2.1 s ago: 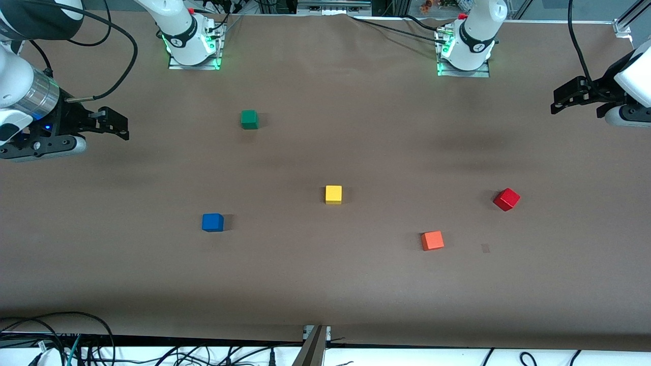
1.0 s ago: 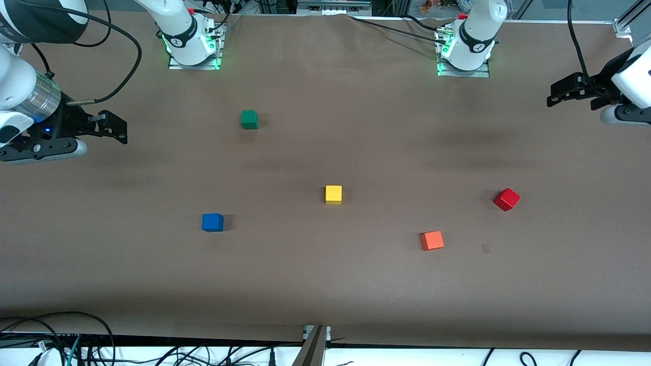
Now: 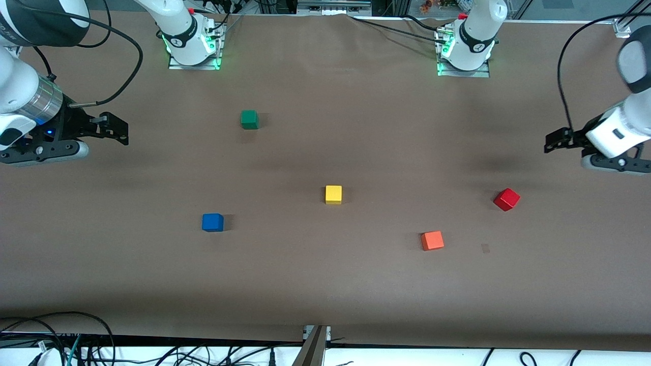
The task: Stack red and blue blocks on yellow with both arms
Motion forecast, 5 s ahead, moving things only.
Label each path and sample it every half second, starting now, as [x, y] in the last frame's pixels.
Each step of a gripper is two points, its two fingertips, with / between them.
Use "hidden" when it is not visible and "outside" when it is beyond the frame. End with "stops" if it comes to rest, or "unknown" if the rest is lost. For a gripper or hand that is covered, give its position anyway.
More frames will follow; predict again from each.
robot's left gripper: [546, 149]/[581, 154] [532, 166]/[565, 170] [515, 188]/[546, 191] [507, 177]/[534, 175] [506, 184]/[529, 174] [512, 196]/[531, 182] [515, 209]/[529, 191] [509, 211]/[525, 194] [507, 208]/[527, 192] [501, 207]/[520, 190] [503, 206]/[522, 190]

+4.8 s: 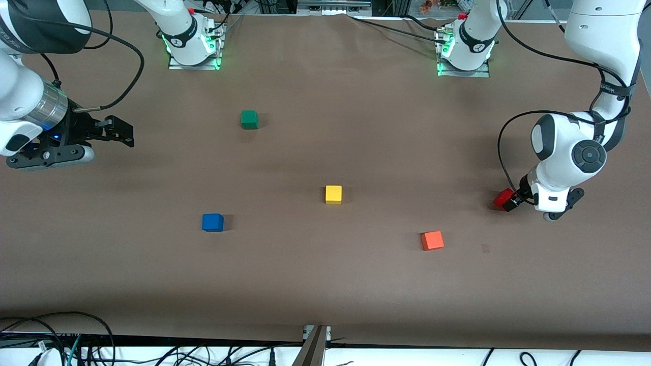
red block: [507, 199] [507, 199] [507, 199] [510, 199] [508, 195] [498, 191] [463, 184] hidden hidden hidden hidden
robot's left gripper: [504, 206]/[523, 189] [501, 207]/[520, 191] [502, 207]/[519, 191] [506, 206]/[516, 196] [515, 198]/[529, 188] [495, 194]/[513, 193] [463, 186]/[481, 186] [393, 171]/[411, 166] [349, 172]/[366, 165] [333, 187]/[349, 179] [330, 189]/[345, 180]
robot's right gripper: [92, 149]/[131, 144] [91, 150]/[130, 144] [90, 150]/[129, 144] [91, 151]/[130, 146] [98, 157]/[135, 152] [111, 169]/[146, 164] [136, 192]/[168, 186] [184, 220]/[213, 214] [193, 223]/[220, 220] [199, 223]/[224, 221] [203, 224]/[218, 223]

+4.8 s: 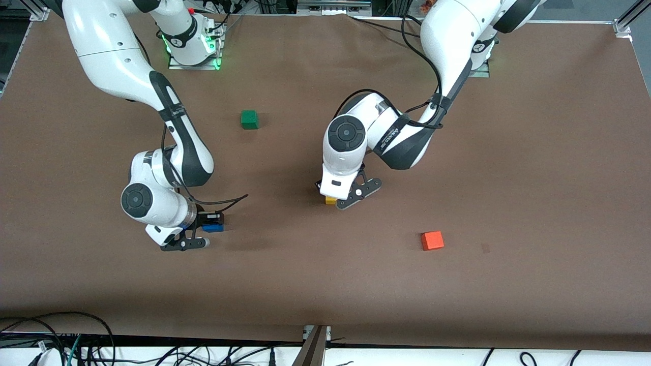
blue block: [213, 222] [183, 210] [153, 198] [141, 194] [135, 191] [136, 191] [138, 191] [138, 191] [139, 191] [140, 191] [153, 189]
robot's left gripper: [330, 189]/[345, 180] [330, 189]/[344, 180] [329, 194]/[342, 184] [331, 196]/[344, 186] [328, 194]/[341, 184] [330, 195]/[342, 185] [330, 195]/[343, 185] [328, 198]/[347, 183] [326, 199]/[348, 181] [321, 177]/[346, 157] [392, 143]/[428, 130]
robot's right gripper: [204, 223]/[220, 222] [191, 225]/[207, 222] [141, 200]/[160, 197] [120, 192]/[141, 189] [122, 192]/[143, 188] [123, 191]/[144, 188] [125, 191]/[146, 187] [125, 191]/[146, 187] [126, 191]/[147, 187] [127, 191]/[147, 187] [136, 189]/[157, 186]

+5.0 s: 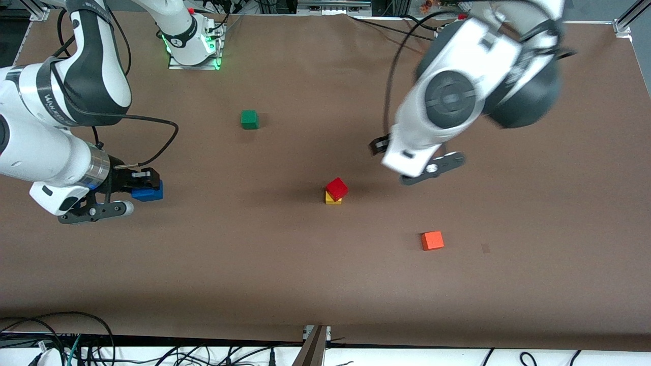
blue block: [148, 190] [193, 179] [244, 169] [306, 169] [331, 175] [335, 181] [336, 185] stops
robot's left gripper: [382, 147]/[417, 134] [469, 119]/[510, 111] [543, 103]/[585, 103] [545, 123]/[583, 125] [534, 123]/[572, 125] [541, 118]/[582, 120] [538, 126]/[578, 128] [551, 107]/[592, 108] [562, 103]/[605, 101] [558, 103]/[600, 102] [553, 112]/[595, 110]
robot's right gripper: [136, 189]/[156, 186] [155, 186]/[176, 183] [229, 168]/[250, 167] [301, 170]/[320, 170] [322, 174]/[340, 176] [327, 181]/[344, 183] [326, 183]/[344, 184] [326, 183]/[343, 185] [326, 184]/[343, 185] [317, 185]/[347, 188] [269, 194]/[302, 199]

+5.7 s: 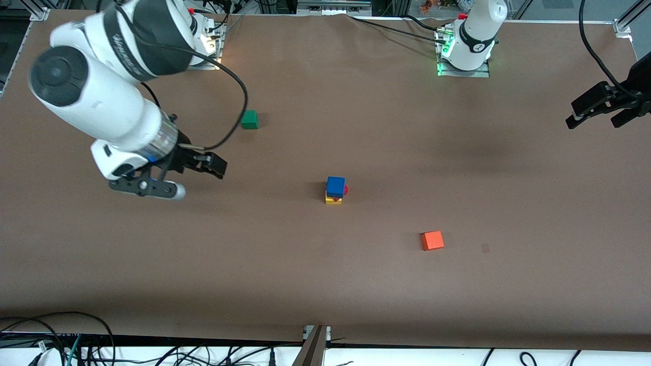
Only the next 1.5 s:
robot's right gripper: [185, 170]/[221, 175] [116, 134]/[153, 136] [69, 113]/[107, 112] [73, 114]/[112, 113]

